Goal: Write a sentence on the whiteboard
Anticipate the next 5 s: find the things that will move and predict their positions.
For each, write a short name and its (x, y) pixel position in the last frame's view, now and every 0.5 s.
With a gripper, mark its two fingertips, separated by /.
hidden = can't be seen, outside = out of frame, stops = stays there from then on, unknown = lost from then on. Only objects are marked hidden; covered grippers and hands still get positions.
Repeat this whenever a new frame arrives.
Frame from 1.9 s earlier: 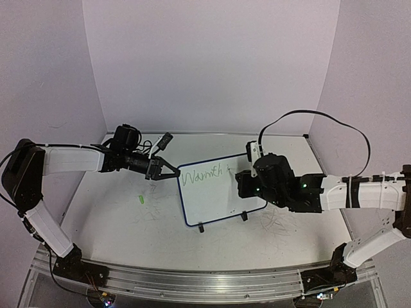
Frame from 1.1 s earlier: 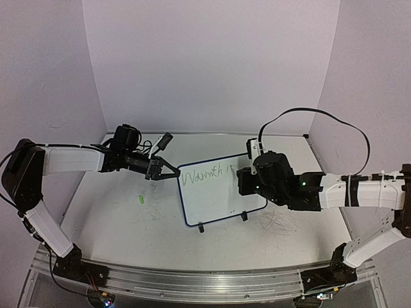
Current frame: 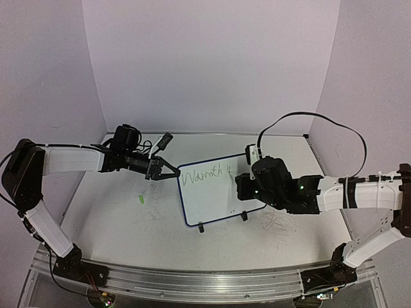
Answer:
green-tipped white marker: (238, 180) (238, 179) (239, 174) (242, 172) (243, 176) (248, 170) (258, 170) (258, 172) (242, 175) (221, 187) (210, 194)
robot's right gripper: (237, 179)/(239, 179) (238, 177)/(239, 177) (239, 172)/(241, 172) (241, 171)/(242, 171) (243, 174)/(245, 174) (243, 177)/(245, 177) (261, 173)/(263, 173) (260, 171)/(261, 170) (242, 175)/(244, 175) (220, 187)/(221, 186) (210, 196)/(211, 195)

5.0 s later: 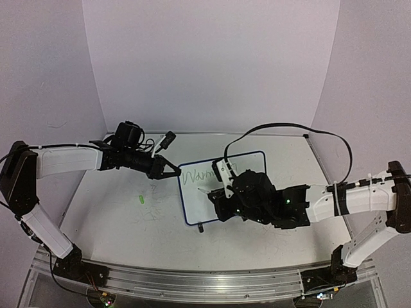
green-tipped white marker: (210, 194) (209, 194) (201, 198) (197, 199) (197, 202) (199, 203) (199, 203) (199, 201) (197, 199) (197, 202) (199, 205)
robot's right gripper: (210, 196)/(211, 195) (208, 196)/(210, 196) (201, 201)/(202, 201) (194, 202)/(196, 201) (196, 204)/(197, 203) (198, 204)/(200, 203) (199, 203)/(200, 202) (198, 202)/(200, 201) (196, 199)/(197, 199) (195, 202)/(197, 202) (198, 208)/(199, 207)

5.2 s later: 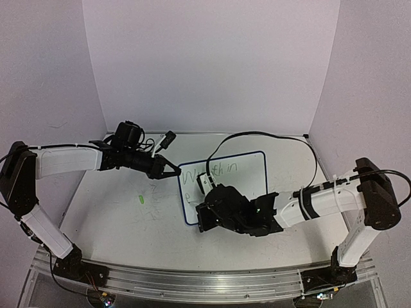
green-tipped white marker: (200, 207) (203, 201) (201, 199) (202, 201) (202, 203) (204, 206) (204, 206) (204, 203) (205, 200) (208, 200) (207, 203)
robot's right gripper: (198, 208)/(200, 207) (201, 203)/(203, 202) (199, 200)/(201, 200) (200, 202)/(202, 201) (201, 205)/(203, 204) (203, 208)/(204, 208) (202, 206)/(204, 206) (204, 202)/(205, 202) (204, 200)/(206, 200) (206, 202)/(208, 202) (206, 204)/(208, 203)

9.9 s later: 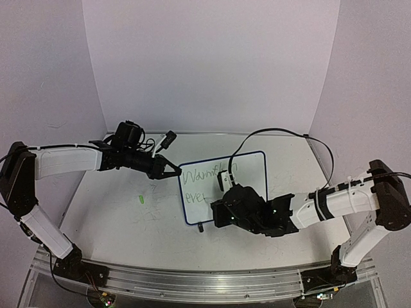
green-tipped white marker: (215, 205) (215, 205) (215, 205) (215, 205) (214, 204) (214, 201) (216, 199) (217, 195) (217, 198) (218, 201) (219, 202)
robot's right gripper: (213, 205)/(215, 205) (213, 205)/(215, 205) (213, 205)/(215, 205) (213, 206)/(215, 206) (213, 204)/(214, 204) (212, 202)/(214, 201) (216, 198)/(217, 197) (216, 196)/(217, 195) (216, 198)/(217, 198) (217, 202)/(219, 201) (218, 202)/(219, 202)

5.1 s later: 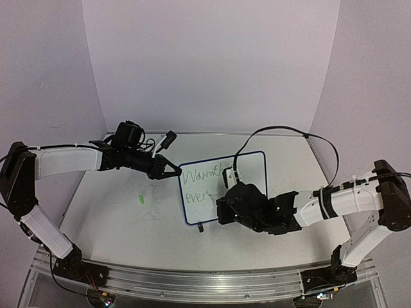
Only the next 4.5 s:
green-tipped white marker: (220, 202) (220, 200) (220, 200) (220, 199) (220, 197) (221, 197) (221, 204) (218, 207) (229, 202) (233, 199)
robot's right gripper: (219, 201)/(220, 201) (219, 199)/(221, 198) (219, 199)/(221, 198) (219, 199)/(221, 198) (220, 194)/(222, 194) (220, 196)/(222, 196) (220, 204)/(222, 204) (216, 210)/(218, 209) (238, 202)/(240, 201) (235, 201)/(236, 200)

